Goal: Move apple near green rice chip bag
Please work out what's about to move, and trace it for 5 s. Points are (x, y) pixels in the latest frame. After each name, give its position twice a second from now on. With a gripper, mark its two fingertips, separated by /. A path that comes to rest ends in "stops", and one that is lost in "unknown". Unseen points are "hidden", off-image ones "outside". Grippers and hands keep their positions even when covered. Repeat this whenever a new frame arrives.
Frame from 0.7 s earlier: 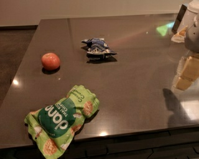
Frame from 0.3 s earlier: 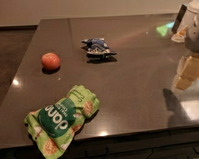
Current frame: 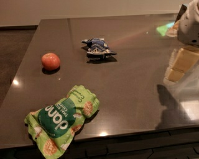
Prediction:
red apple: (51, 61) (51, 61) (51, 61) (51, 61) (51, 61) (51, 61) (51, 61) (51, 61) (51, 61) (51, 61) (42, 62)
robot gripper: (168, 83)/(167, 34) (143, 69)/(145, 26) (118, 65)/(122, 26) (94, 67)/(100, 31) (75, 69)/(81, 35) (64, 71)/(69, 38) (56, 72)/(62, 41) (52, 73)/(57, 44) (50, 71)/(54, 48) (51, 67)/(53, 55) (53, 64)/(55, 56)

